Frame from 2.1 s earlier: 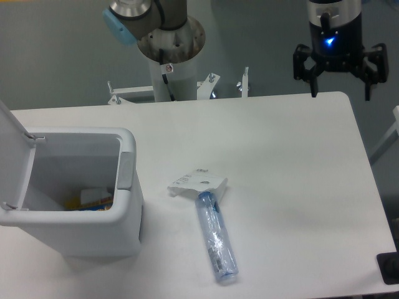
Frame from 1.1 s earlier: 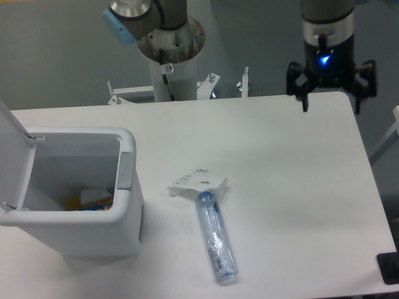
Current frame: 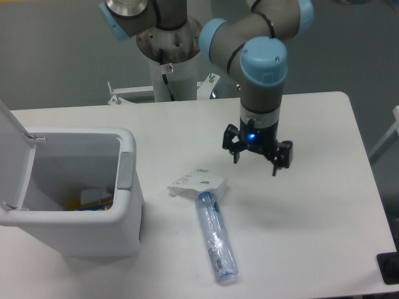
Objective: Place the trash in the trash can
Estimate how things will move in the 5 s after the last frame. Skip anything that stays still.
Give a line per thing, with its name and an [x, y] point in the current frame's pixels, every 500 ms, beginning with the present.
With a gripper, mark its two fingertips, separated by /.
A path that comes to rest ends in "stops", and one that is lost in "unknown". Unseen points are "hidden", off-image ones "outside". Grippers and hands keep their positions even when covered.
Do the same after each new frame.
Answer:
white paper wrapper: [198, 184] [198, 184] [198, 184] [198, 184] [198, 185] [194, 186] [191, 179] [198, 169] [211, 161] [223, 161] [224, 166]
gripper: [275, 173]/[239, 162] [253, 180]/[224, 162] [239, 184]/[211, 166] [231, 188]/[204, 170] [225, 194]/[201, 178] [213, 185]/[213, 185] [212, 178]/[212, 178] [211, 162]/[211, 162] [219, 146]/[219, 146] [229, 142]/[229, 142] [234, 140]/[234, 140]

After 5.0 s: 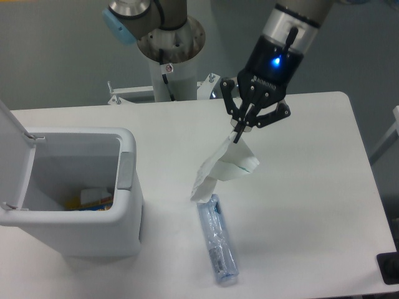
white paper wrapper: [224, 166] [150, 157] [76, 148] [95, 199] [91, 199] stops
gripper: [234, 140]/[234, 140] [171, 120]/[171, 120] [88, 121]/[86, 120] [111, 142]/[70, 116] [181, 163]/[133, 145] [258, 210]/[216, 210] [267, 241]/[232, 247] [255, 257]/[221, 266] [242, 261]/[208, 269] [244, 264]/[210, 272] [245, 265]/[216, 273]

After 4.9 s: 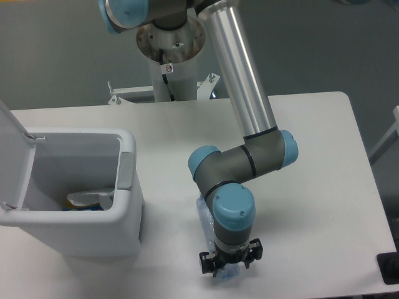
clear plastic bottle: [218, 237] [218, 235] [221, 233] [229, 232] [237, 232] [242, 225] [243, 211] [244, 198] [166, 190] [78, 183] [47, 183]
gripper: [247, 264]/[215, 273] [242, 264]/[218, 270] [241, 262]/[218, 268] [243, 263]/[221, 269] [260, 261]/[236, 266] [272, 264]/[248, 268] [296, 262]/[267, 265] [289, 223]/[251, 223] [176, 219]/[132, 211] [68, 204]/[29, 190] [51, 210]/[8, 193]

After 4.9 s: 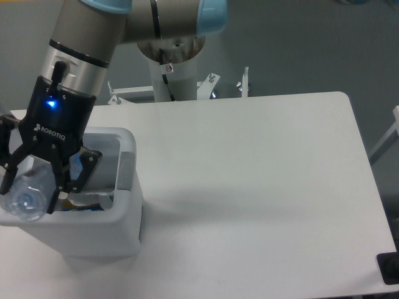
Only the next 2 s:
clear plastic bottle: [46, 183] [56, 184] [61, 184] stops
gripper: [49, 210]/[9, 194] [72, 206]/[12, 184] [204, 202]/[142, 192] [311, 184]/[251, 187] [359, 157]/[300, 162]

